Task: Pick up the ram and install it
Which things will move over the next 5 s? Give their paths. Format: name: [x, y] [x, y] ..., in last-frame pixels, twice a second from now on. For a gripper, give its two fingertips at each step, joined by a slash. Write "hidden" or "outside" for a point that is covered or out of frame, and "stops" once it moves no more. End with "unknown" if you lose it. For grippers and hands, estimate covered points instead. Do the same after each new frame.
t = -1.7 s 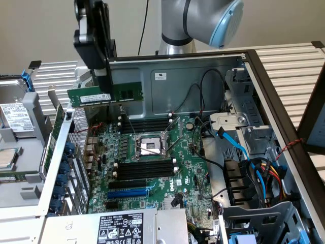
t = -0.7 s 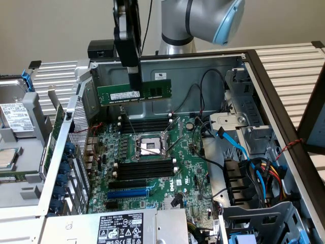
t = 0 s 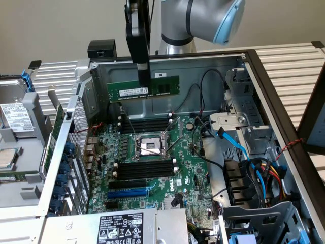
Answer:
green RAM stick: [144, 89] [146, 87] [147, 87] [147, 88] [147, 90] [147, 91] [147, 91] [147, 91] [147, 92] [148, 96] [148, 101]
black robot gripper: [145, 87]/[145, 85] [147, 86]/[147, 83] [149, 85]/[149, 83] [149, 87]/[149, 85] [149, 89]/[149, 87] [149, 89]/[149, 87] [149, 89]/[149, 87] [149, 90]/[149, 88] [149, 90]/[149, 88] [149, 95]/[149, 93] [150, 99]/[150, 97]

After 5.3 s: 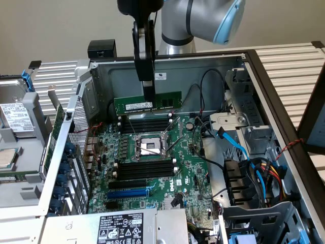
green RAM stick: [148, 103] [147, 102] [145, 102] [142, 104] [142, 108] [141, 113] [141, 117] [141, 122] [142, 125] [142, 128] [142, 132]
black robot gripper: [150, 102]/[150, 100] [149, 100]/[149, 98] [147, 100]/[147, 98] [144, 103]/[144, 101] [143, 107]/[143, 105] [142, 111]/[142, 109] [142, 116]/[142, 114] [143, 121]/[143, 119] [143, 124]/[143, 122] [143, 128]/[143, 126] [143, 132]/[143, 130]

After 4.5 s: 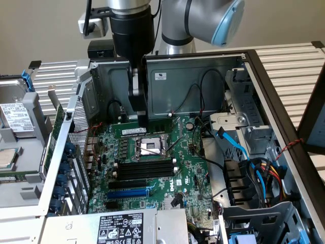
green RAM stick: [142, 128] [142, 132] [143, 136] [143, 140] [143, 144] [143, 147] [143, 148] [143, 148] [142, 148] [142, 150] [142, 152]
black robot gripper: [143, 128]/[143, 126] [143, 132]/[143, 130] [144, 136]/[144, 134] [144, 140]/[144, 138] [144, 143]/[144, 141] [144, 146]/[144, 144] [144, 147]/[144, 145] [143, 147]/[143, 145] [143, 148]/[143, 146] [143, 150]/[143, 148] [143, 152]/[143, 150]

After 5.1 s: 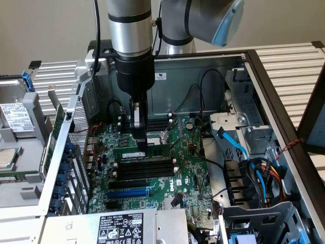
green RAM stick: [142, 152] [141, 154] [141, 156] [141, 156] [141, 156] [141, 156] [141, 157] [142, 157] [143, 158] stops

